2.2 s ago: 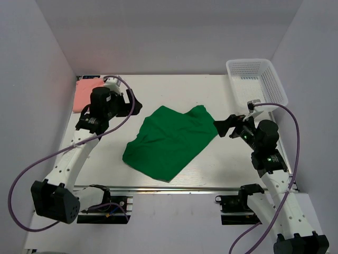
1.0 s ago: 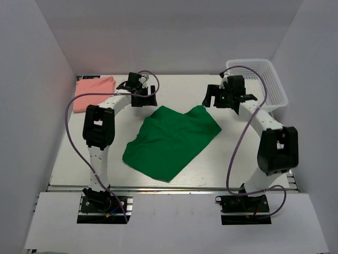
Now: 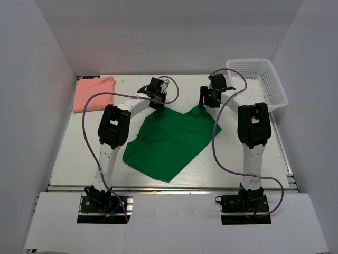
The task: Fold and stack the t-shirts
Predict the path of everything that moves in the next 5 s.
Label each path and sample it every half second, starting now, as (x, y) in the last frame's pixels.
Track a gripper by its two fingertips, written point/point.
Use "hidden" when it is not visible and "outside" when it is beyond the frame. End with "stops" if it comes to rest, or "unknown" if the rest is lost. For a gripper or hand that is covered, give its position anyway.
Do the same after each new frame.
green t-shirt: (170, 141) (170, 140) (170, 135) (173, 118) (185, 111) (171, 117) (168, 127) (170, 132) (169, 128) (171, 117) (171, 115)
robot's left gripper: (162, 109)/(162, 109) (161, 113)/(161, 113) (154, 98)/(154, 98) (132, 90)/(132, 90) (102, 81)/(102, 81) (75, 82)/(75, 82) (61, 88)/(61, 88) (89, 78)/(89, 78) (119, 80)/(119, 80) (122, 76)/(122, 76) (119, 75)/(134, 73)
robot's right gripper: (199, 105)/(209, 106) (201, 107)/(201, 107) (212, 95)/(212, 95) (233, 87)/(233, 87) (265, 75)/(265, 75) (284, 78)/(284, 78) (296, 91)/(296, 91) (265, 87)/(265, 87) (239, 86)/(239, 86) (226, 69)/(226, 69) (209, 67)/(224, 66)

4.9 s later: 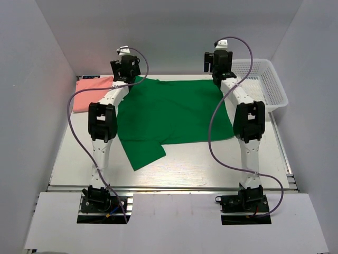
green t-shirt: (171, 115) (171, 115) (171, 115) (171, 115) (171, 115) (171, 115) (171, 113) (171, 112) (168, 114) (163, 119) (160, 129)
robot's left gripper: (119, 72)/(133, 69) (123, 92)/(139, 89) (127, 151)/(143, 148) (132, 166)/(146, 164) (139, 162)/(144, 161) (141, 161)/(141, 161) (140, 154)/(140, 154) (134, 117)/(134, 117) (104, 82)/(104, 82) (73, 63)/(73, 63) (51, 76)/(51, 76)
robot's right gripper: (210, 64)/(225, 64) (207, 79)/(223, 80) (216, 130)/(231, 135) (222, 137)/(237, 144) (222, 139)/(236, 147) (222, 135)/(234, 143) (227, 136)/(227, 136) (232, 116)/(232, 116) (247, 88)/(247, 88) (276, 74)/(276, 74) (286, 90)/(286, 90)

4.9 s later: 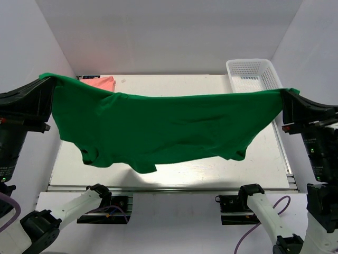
green t-shirt: (161, 125) (158, 142) (165, 148) (168, 139) (169, 135) (169, 131) stops
robot's left gripper: (53, 72)/(53, 72) (47, 93)/(47, 93) (110, 82)/(110, 82) (128, 80)/(128, 80) (133, 78)/(133, 78) (125, 75)/(140, 73) (128, 88)/(143, 86) (136, 134)/(150, 133) (135, 140)/(149, 138) stops
robot's right gripper: (284, 86)/(284, 86) (289, 102)/(289, 102) (254, 103)/(254, 103) (236, 104)/(236, 104) (226, 95)/(226, 95) (215, 81)/(223, 82) (208, 92)/(222, 94) (209, 128)/(222, 132) (209, 131)/(221, 136) (212, 130)/(213, 131) (220, 125)/(220, 125)

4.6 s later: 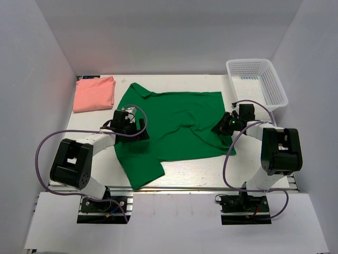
green t-shirt: (170, 130) (170, 129) (170, 128) (169, 128) (169, 128) (169, 130) (167, 139) stops
robot's left gripper: (134, 139)/(148, 137) (134, 139)/(148, 137) (134, 137)/(148, 135) (133, 138)/(147, 136) (131, 132)/(146, 130) (134, 150)/(148, 147) (123, 160)/(138, 153) (133, 133)/(148, 129) (137, 129)/(151, 126) stops
robot's right gripper: (212, 130)/(213, 130) (221, 124)/(221, 124) (223, 117)/(224, 118) (219, 114)/(230, 120) (212, 130)/(225, 135) (210, 144)/(221, 151) (215, 151)/(228, 158) (214, 126)/(227, 132) (211, 124)/(224, 129) (210, 125)/(215, 127) (216, 124)/(221, 127)

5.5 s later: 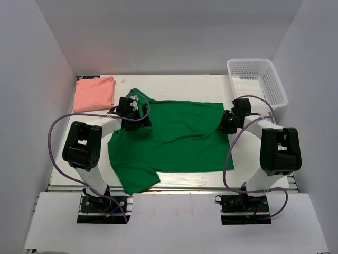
green t-shirt: (167, 140) (167, 138) (166, 135) (165, 133) (165, 133) (165, 133) (165, 133) (166, 134) (170, 136) (172, 133) (174, 127)
robot's left gripper: (137, 128)/(151, 125) (137, 128)/(151, 125) (134, 127)/(148, 123) (135, 123)/(149, 119) (128, 132)/(143, 128) (128, 179)/(143, 173) (126, 193)/(140, 188) (135, 188)/(135, 188) (139, 176)/(139, 176) (148, 154)/(148, 154) (145, 120)/(145, 120)
robot's right gripper: (217, 130)/(221, 131) (219, 129)/(219, 129) (225, 123)/(225, 123) (220, 119)/(231, 123) (223, 148)/(234, 153) (223, 154)/(232, 159) (223, 149)/(228, 152) (225, 155)/(225, 155) (230, 164)/(230, 164) (229, 166)/(229, 166) (230, 150)/(230, 150)

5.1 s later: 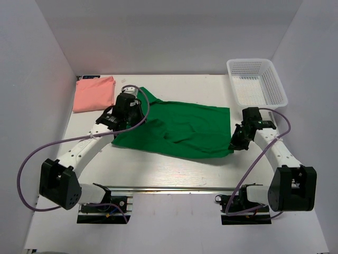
green t-shirt: (174, 126) (174, 125) (173, 124) (173, 123) (173, 123) (172, 123) (171, 122) (170, 125) (170, 135) (169, 144) (169, 144)
robot's left gripper: (146, 119)/(146, 119) (139, 109)/(139, 109) (138, 104)/(139, 104) (131, 103)/(146, 101) (134, 130)/(149, 127) (131, 135)/(146, 132) (128, 133)/(143, 129) (120, 138)/(135, 133) (120, 158)/(134, 150) (121, 127)/(135, 122) (128, 127)/(135, 126)
robot's right gripper: (230, 148)/(230, 148) (231, 142)/(231, 142) (227, 134)/(237, 138) (221, 126)/(236, 132) (208, 132)/(222, 136) (213, 122)/(227, 128) (210, 121)/(224, 126) (205, 132)/(218, 138) (209, 147)/(221, 154) (210, 137)/(223, 139) (211, 136)/(224, 139)

